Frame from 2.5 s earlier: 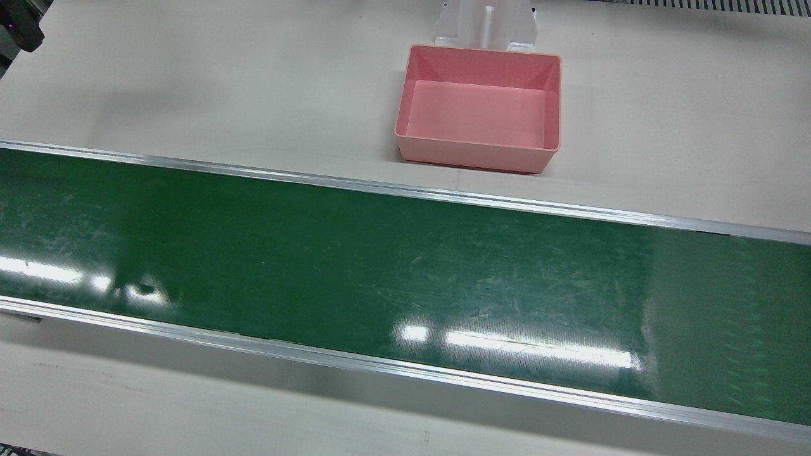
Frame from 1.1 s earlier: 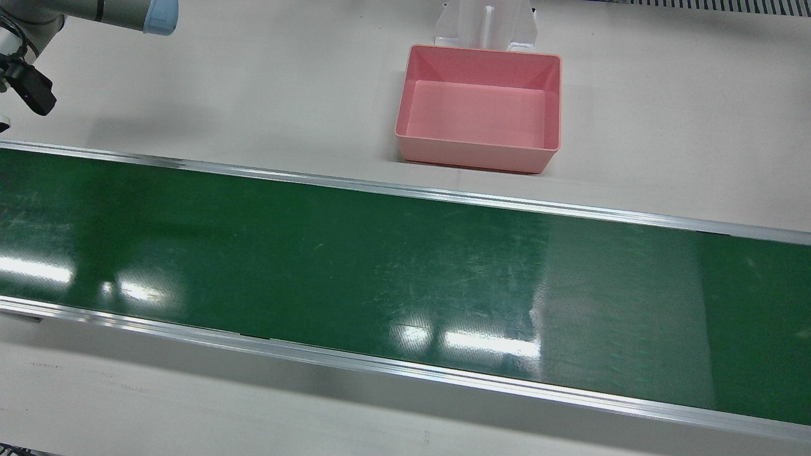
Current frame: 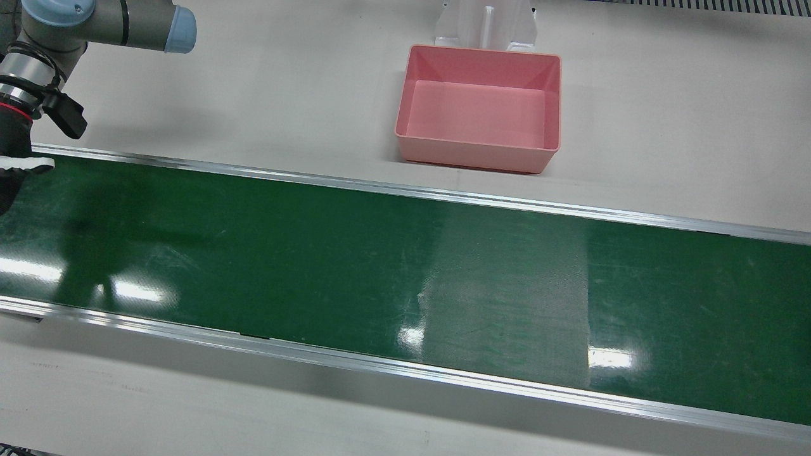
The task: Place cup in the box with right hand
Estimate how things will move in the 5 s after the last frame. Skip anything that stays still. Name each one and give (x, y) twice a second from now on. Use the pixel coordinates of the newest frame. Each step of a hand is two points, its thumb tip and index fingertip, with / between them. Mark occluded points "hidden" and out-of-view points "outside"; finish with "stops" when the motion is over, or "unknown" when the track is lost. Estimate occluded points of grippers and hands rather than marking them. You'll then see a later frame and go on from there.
light blue plastic cup: hidden hidden (782, 314) (755, 310) (712, 303) (656, 295) (599, 288) (553, 281) (506, 274) (457, 267) (409, 260)
black and white robot hand: (53, 163)/(0, 252) (59, 162)/(0, 256) (65, 160)/(0, 260) (69, 162)/(0, 263) (72, 163)/(1, 267) (76, 163)/(3, 270) (79, 162)/(5, 273) (83, 162)/(6, 274) stops

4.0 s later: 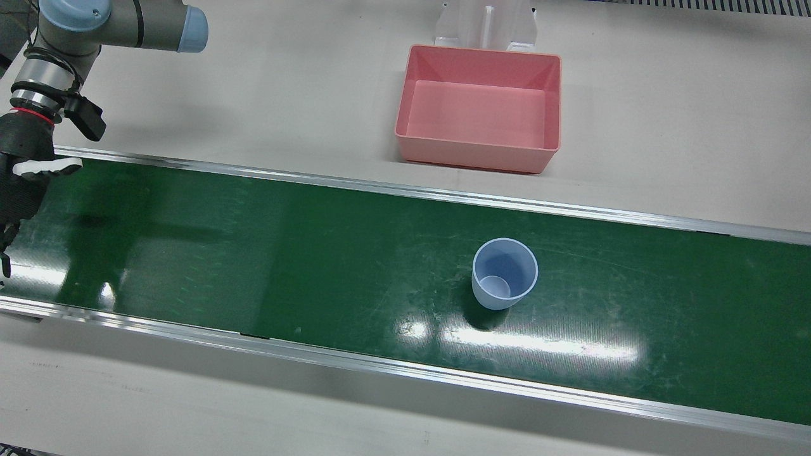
light blue plastic cup: (504, 274) (455, 267) (407, 260) (360, 254) (313, 248) (282, 244) (238, 239) (193, 233) (157, 228) (128, 224) (102, 220)
black and white robot hand: (82, 162)/(6, 274) (83, 159)/(8, 274) (84, 158)/(11, 275) (86, 163)/(15, 277) (88, 168)/(20, 280) (95, 167)/(28, 281) (109, 175)/(43, 281) (123, 184)/(60, 281) (133, 184)/(76, 280) (141, 185)/(86, 279) (148, 187)/(94, 278)

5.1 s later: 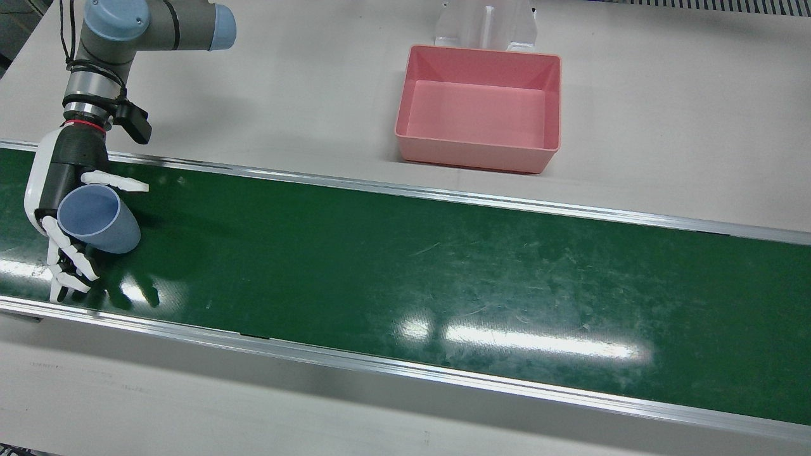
light blue plastic cup: (99, 219) (95, 206) (158, 171) (326, 102) (412, 65) (432, 54) (451, 43) (456, 46) (453, 66) (450, 85) (449, 98)
black and white robot hand: (148, 187)/(95, 277) (136, 188)/(102, 247) (186, 158)/(177, 199) (331, 79)/(358, 123) (412, 40)/(451, 86) (442, 31)/(473, 80) (471, 22)/(494, 74) (454, 5)/(492, 83) (389, 47)/(422, 105) (325, 90)/(352, 128) (283, 118)/(307, 142)

